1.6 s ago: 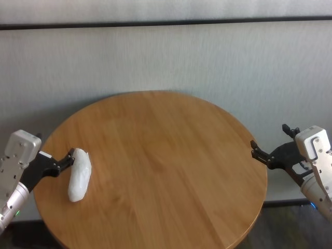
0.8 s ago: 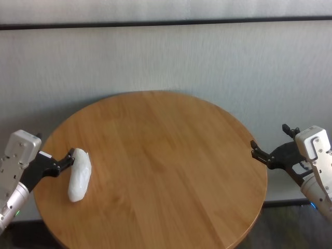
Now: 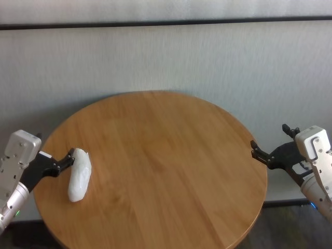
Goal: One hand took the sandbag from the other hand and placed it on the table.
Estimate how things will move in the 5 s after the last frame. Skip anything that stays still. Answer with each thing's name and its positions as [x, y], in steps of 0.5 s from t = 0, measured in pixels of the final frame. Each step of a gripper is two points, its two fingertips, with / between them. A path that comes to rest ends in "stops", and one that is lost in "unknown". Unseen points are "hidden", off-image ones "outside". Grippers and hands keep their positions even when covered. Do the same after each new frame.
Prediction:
robot's left gripper: [42, 127]/[72, 142] [42, 127]/[72, 142] [42, 127]/[72, 142] [42, 127]/[72, 142] [40, 127]/[70, 142] [36, 132]/[67, 145] [39, 143]/[70, 153] [44, 154]/[75, 163] [52, 160]/[82, 168] [55, 162]/[85, 169] [57, 162]/[87, 170]

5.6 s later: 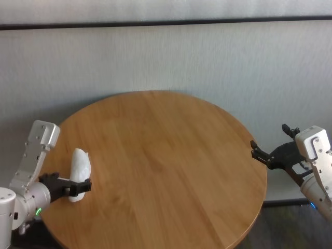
robot's left gripper: [58, 167]/[87, 174] [60, 168]/[89, 175] [61, 169]/[89, 177] [62, 171]/[90, 179] [63, 172]/[91, 180] [63, 172]/[91, 180] [62, 172]/[90, 179] [61, 172]/[90, 180] [63, 173]/[89, 179] [67, 173]/[85, 178] [70, 174]/[83, 177]

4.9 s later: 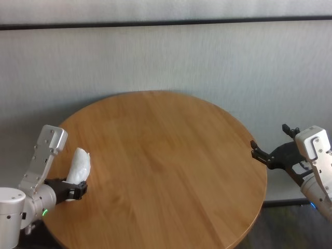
white sandbag: [78, 174] [78, 174] [78, 174] [78, 174] [78, 174] [78, 174] [78, 174] [78, 174] [79, 174] [81, 171] [88, 162]
robot's left gripper: [69, 174]/[83, 177] [70, 174]/[82, 177] [71, 174]/[81, 177] [71, 174]/[81, 177] [71, 174]/[81, 177] [71, 174]/[81, 177] [71, 174]/[81, 177] [71, 174]/[81, 177] [71, 174]/[81, 177] [74, 171]/[84, 174] [80, 164]/[90, 168]

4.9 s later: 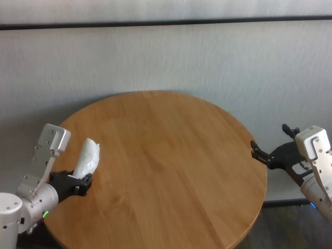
white sandbag: [86, 163] [94, 156] [103, 150] [112, 142] [124, 136] [133, 134] [146, 133] [155, 135] [163, 137] [167, 138] [168, 139]
robot's left gripper: [78, 166]/[89, 169] [86, 158]/[96, 163] [95, 152]/[105, 158] [104, 144]/[114, 150] [115, 137]/[125, 144] [125, 134]/[135, 142] [139, 133]/[149, 143] [151, 135]/[160, 146] [157, 136]/[165, 148] [159, 136]/[167, 148] [160, 137]/[168, 149]

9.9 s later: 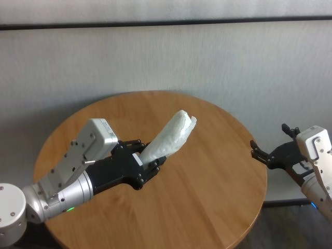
robot's right gripper: [252, 140]/[280, 125] [253, 138]/[282, 124] [256, 131]/[283, 119] [255, 126]/[279, 118] [247, 124]/[267, 119] [236, 120]/[255, 116] [219, 128]/[237, 124] [207, 133]/[226, 129] [201, 131]/[220, 131] [193, 134]/[210, 135] [184, 135]/[203, 137]

